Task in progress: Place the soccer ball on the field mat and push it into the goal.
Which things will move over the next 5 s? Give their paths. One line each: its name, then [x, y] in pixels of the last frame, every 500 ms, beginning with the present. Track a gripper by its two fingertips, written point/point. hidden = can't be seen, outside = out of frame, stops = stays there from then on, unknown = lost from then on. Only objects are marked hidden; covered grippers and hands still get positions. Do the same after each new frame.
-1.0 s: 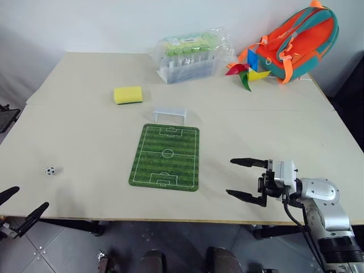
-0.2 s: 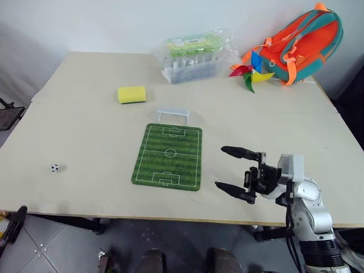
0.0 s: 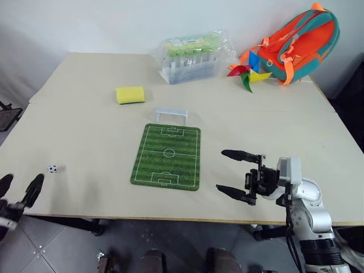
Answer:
small soccer ball: [52, 169] [45, 173] [83, 155] [164, 169] [167, 178] [166, 177] [165, 178] [164, 180] [166, 180] [165, 180] hidden
left gripper: [12, 175]/[43, 175] [40, 170]/[60, 169] [83, 152]/[92, 156] [167, 165]/[169, 176] [171, 173]/[172, 184] [171, 169]/[172, 188] [153, 180]/[153, 197] [134, 192]/[135, 205] [149, 203]/[150, 208] [171, 174]/[172, 177] [154, 155]/[156, 158]
right gripper: [221, 152]/[216, 185] [220, 153]/[214, 185] [230, 155]/[224, 187] [255, 172]/[249, 205] [254, 173]/[245, 205] [249, 171]/[241, 202] [243, 167]/[236, 199] [238, 163]/[231, 195] [237, 167]/[233, 201] [243, 174]/[236, 207] [252, 165]/[238, 192]

